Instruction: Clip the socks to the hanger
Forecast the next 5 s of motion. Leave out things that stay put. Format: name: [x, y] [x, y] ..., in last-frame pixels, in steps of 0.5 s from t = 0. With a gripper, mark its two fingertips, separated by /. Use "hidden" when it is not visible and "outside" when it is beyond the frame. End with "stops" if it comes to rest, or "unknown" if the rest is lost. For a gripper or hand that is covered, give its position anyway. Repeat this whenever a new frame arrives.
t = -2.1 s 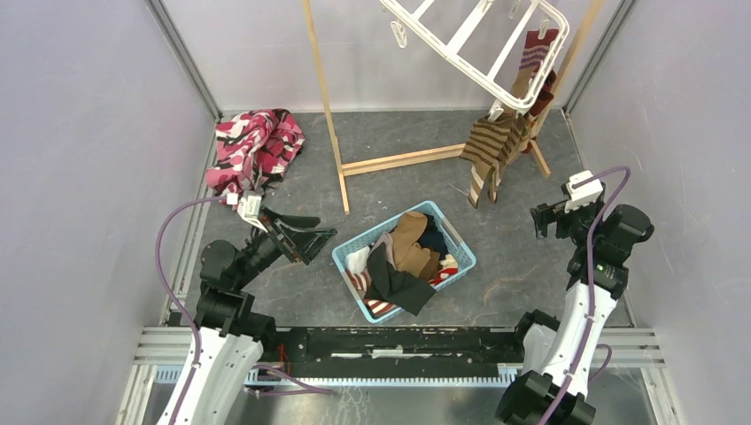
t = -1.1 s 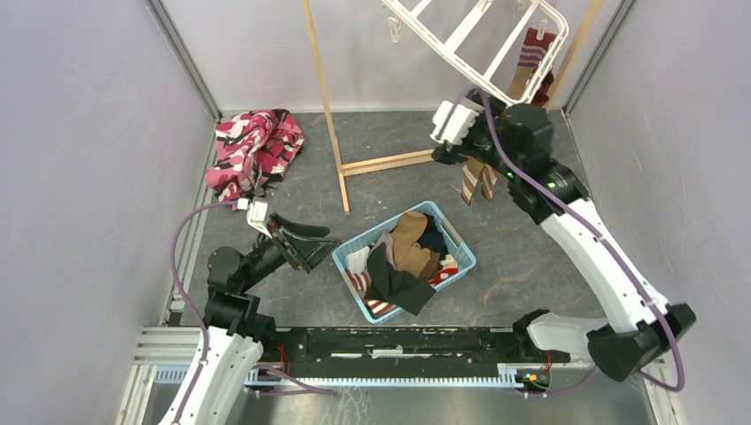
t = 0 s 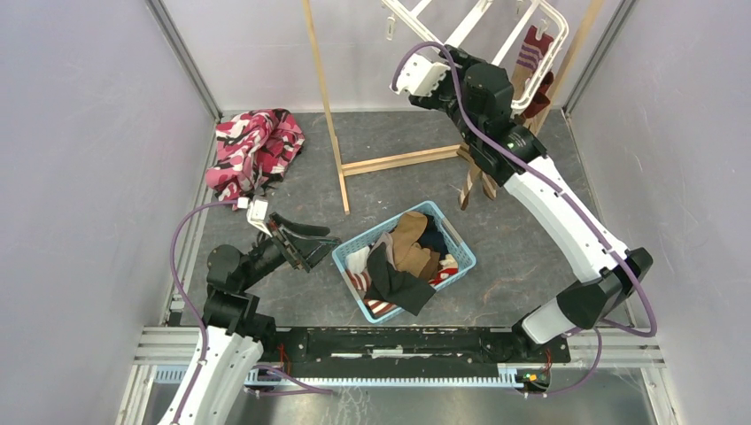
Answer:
white clip hanger: [483, 28] [485, 21] [487, 17] [491, 19] [493, 19] [493, 18] [491, 16] [470, 14] [452, 17] [453, 26] [455, 34]
robot's left gripper: [329, 228]/[339, 238] [332, 222]/[341, 231] [363, 163]/[377, 180] [389, 95]/[408, 116] [406, 56]/[421, 73] [417, 46]/[429, 60] [425, 50]/[427, 52] [415, 46]/[417, 48] [432, 71]/[434, 74] [468, 93]/[469, 96] [488, 107]/[490, 110]
robot's right gripper: [441, 76]/[460, 49] [488, 73]/[493, 67] [512, 72]/[515, 66] [527, 71]/[530, 65] [531, 71]/[534, 64] [531, 70]/[534, 64] [533, 69]/[536, 63] [521, 62]/[525, 56] [516, 63]/[534, 35] [554, 80]/[592, 40] [534, 153]/[562, 120]

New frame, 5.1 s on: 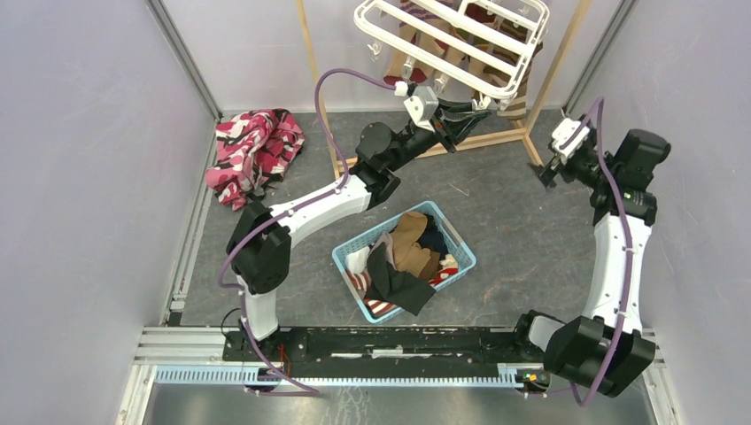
robot's left gripper: [489, 107]/[490, 110] [479, 112]/[490, 127] [436, 145]/[452, 171] [382, 234]/[392, 248] [396, 265]/[413, 274] [408, 279]/[420, 298] [425, 277]/[442, 294] [423, 286]/[436, 301] [419, 291]/[427, 301] [422, 297]/[422, 298] [425, 291]/[425, 292]
robot's right gripper: [529, 162]/[556, 130] [505, 208]/[524, 178] [487, 227]/[500, 196] [471, 244]/[484, 213] [477, 244]/[493, 215] stops

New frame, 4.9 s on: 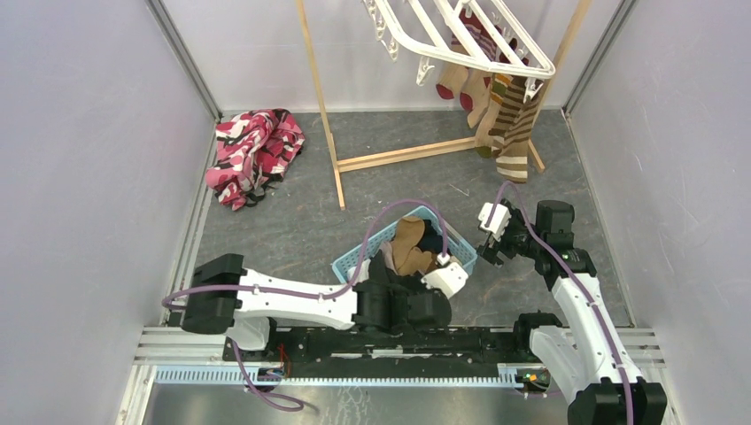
black sock: [397, 285] [397, 285] [397, 285] [398, 283] [401, 281] [407, 280] [406, 278] [403, 276] stops
robot's left gripper: [424, 294]/[425, 294] [431, 294]/[432, 295] [430, 292]/[436, 298] [430, 290]/[430, 290] [422, 269]/[422, 269] [420, 276]/[420, 276] [427, 276]/[427, 276] [426, 274]/[426, 274] [393, 261]/[403, 292] [402, 274]/[415, 307] [411, 270]/[418, 281]
robot's right gripper: [476, 248]/[490, 219] [475, 249]/[489, 219] [475, 251]/[489, 221] [474, 253]/[487, 222] [460, 266]/[464, 232] [443, 286]/[432, 251] [433, 289]/[425, 265] [428, 277]/[428, 277] [430, 272]/[430, 272] stops

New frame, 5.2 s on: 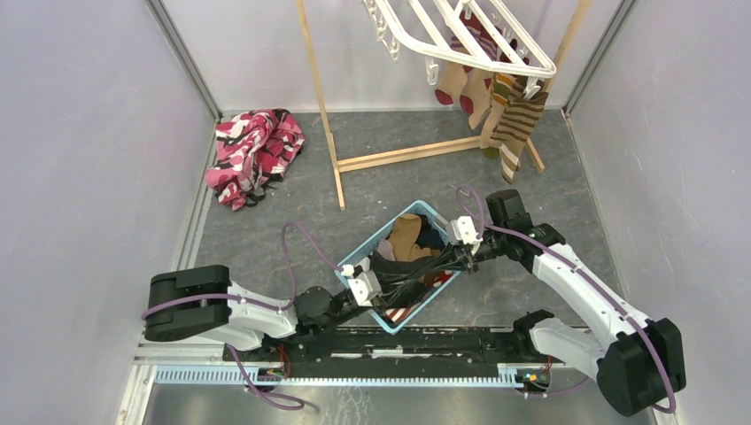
black sock: [405, 271] [392, 239] [382, 213] [395, 227] [399, 218] [413, 217] [418, 211] [427, 211] [427, 212] [431, 215] [434, 218]
robot's left gripper: [415, 276]/[415, 276] [402, 252]/[402, 252] [383, 195]/[383, 195] [395, 211]/[395, 211] [409, 207]/[409, 207] [412, 197]/[412, 197] [426, 191]/[426, 191] [431, 189]/[431, 189] [426, 187]/[435, 188] [393, 173]/[420, 193] [400, 111]/[423, 130]
robot's right gripper: [428, 268]/[428, 268] [444, 251]/[441, 223] [445, 204]/[449, 174] [438, 165]/[446, 129] [424, 219]/[423, 184] [440, 208]/[447, 172] [423, 218]/[430, 193] [423, 202]/[428, 192] [426, 197]/[426, 197] [433, 203]/[433, 203] [436, 208]/[436, 208]

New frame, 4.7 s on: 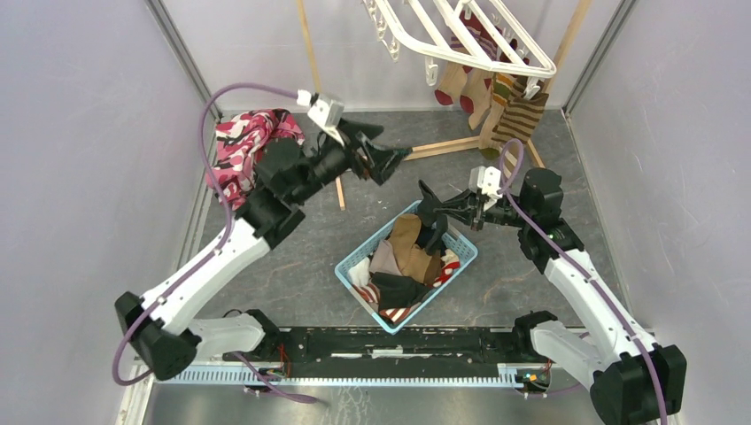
black sock: [433, 217] [434, 218] [434, 220] [434, 221] [434, 222] [435, 225] [441, 183] [448, 157] [448, 133] [448, 126] [449, 124]
robot's left gripper: [386, 130]/[411, 148] [408, 83]/[431, 105] [419, 64]/[439, 82] [425, 55]/[442, 72] [430, 54]/[442, 67] [434, 56]/[440, 62] stops
robot's right gripper: [435, 207]/[435, 207] [436, 209]/[436, 209] [437, 210]/[437, 210] [437, 212]/[437, 212] [437, 212]/[437, 212] [437, 214]/[437, 214] [440, 172]/[440, 172] [446, 138]/[446, 138] [448, 111]/[448, 111] [450, 102]/[450, 102] [451, 99]/[451, 99]

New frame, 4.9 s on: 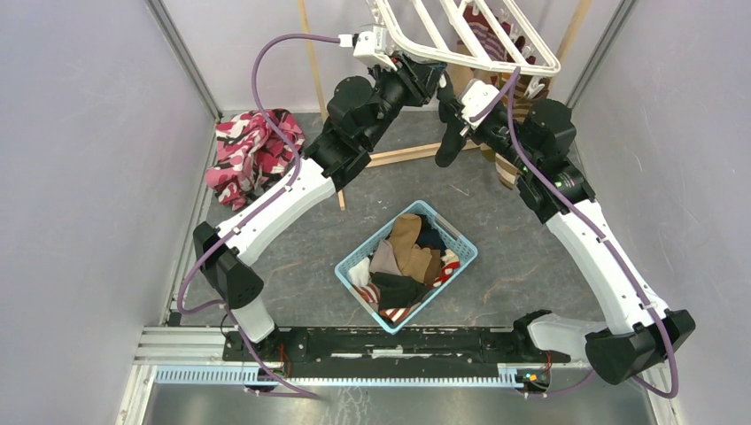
black sock: [449, 124] [447, 124] [444, 124] [444, 122] [441, 121] [439, 120] [432, 119] [437, 119] [431, 116] [437, 120] [436, 122]
robot's left gripper: [435, 62]/[442, 61] [434, 62]/[441, 60] [434, 61]/[441, 60] [435, 62]/[442, 60] [436, 62]/[442, 60] [429, 65]/[448, 59] [411, 81]/[438, 75] [384, 180]/[403, 201] [376, 246]/[388, 258] [411, 262]/[425, 274] [401, 278]/[409, 297]
robot's right gripper: [451, 99]/[451, 99] [448, 100]/[448, 100] [445, 102]/[445, 102] [446, 90]/[446, 90] [442, 92]/[442, 92] [442, 93]/[443, 92] [436, 122]/[459, 90] [448, 223]/[461, 186] [454, 263]/[457, 226] stops

